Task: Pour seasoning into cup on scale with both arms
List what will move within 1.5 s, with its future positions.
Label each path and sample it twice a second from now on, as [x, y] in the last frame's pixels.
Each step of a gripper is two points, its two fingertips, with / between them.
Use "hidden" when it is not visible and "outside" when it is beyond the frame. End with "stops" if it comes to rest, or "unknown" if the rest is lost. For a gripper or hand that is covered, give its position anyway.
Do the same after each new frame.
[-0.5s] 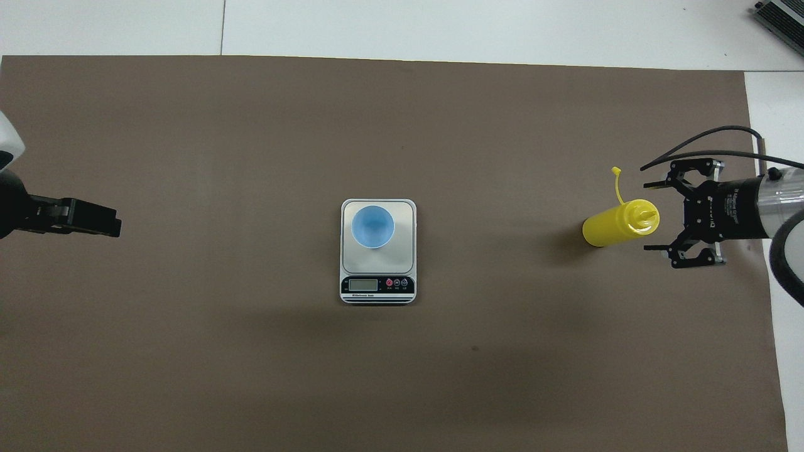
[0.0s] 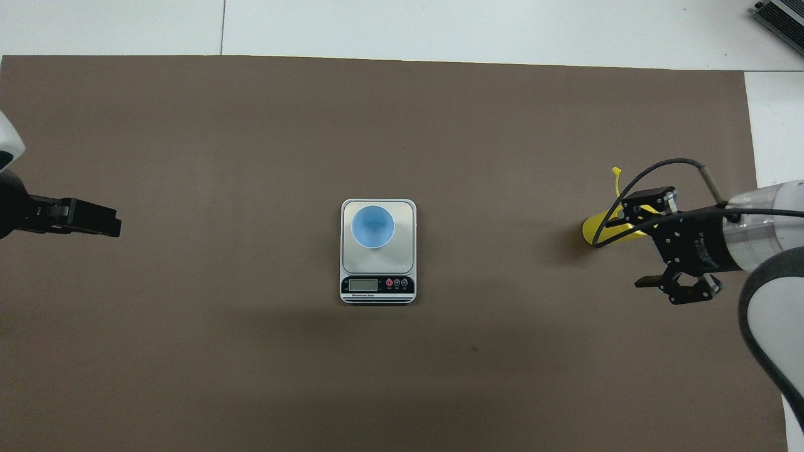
robot's right gripper: [632, 280]/[594, 234] [686, 254]/[623, 236] [722, 240]/[650, 224] [713, 241]/[645, 227]

